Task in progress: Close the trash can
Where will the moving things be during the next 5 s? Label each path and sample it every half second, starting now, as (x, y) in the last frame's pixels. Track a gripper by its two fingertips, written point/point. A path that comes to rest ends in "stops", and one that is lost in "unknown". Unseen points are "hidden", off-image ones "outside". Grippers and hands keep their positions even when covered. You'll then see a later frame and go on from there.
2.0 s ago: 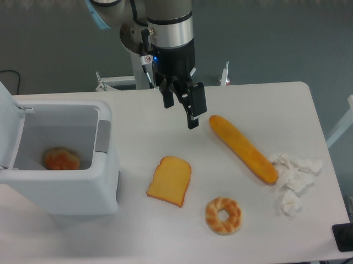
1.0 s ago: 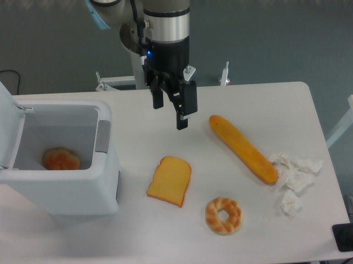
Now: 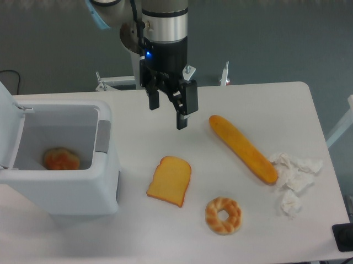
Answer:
gripper: (180, 126)/(155, 108) (183, 130)/(152, 114) (167, 123)/(130, 112) (138, 116)/(95, 108) (113, 100)/(64, 92) (72, 90)/(21, 74) (28, 72)/outside outside outside outside outside

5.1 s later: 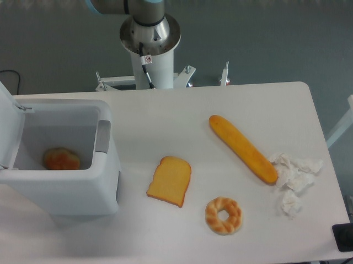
white trash can lid: (8, 122) (8, 120) (15, 120) (23, 121) (32, 130) (38, 133) (43, 134) (46, 136) (47, 136) stops
gripper: outside outside outside (3, 113)/outside (43, 122)/(1, 96) (59, 128)/(20, 103) (68, 132)/(31, 108) (80, 136)/(43, 114) (85, 137)/(48, 115) stops

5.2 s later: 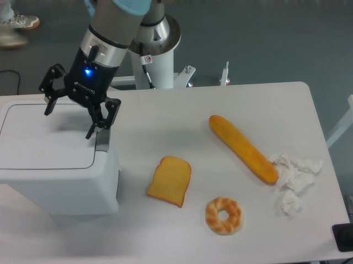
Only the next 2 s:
gripper: (86, 136)/(49, 114) (114, 133)/(73, 114) (181, 131)/(140, 120) (216, 133)/(178, 126) (246, 122)/(210, 116)

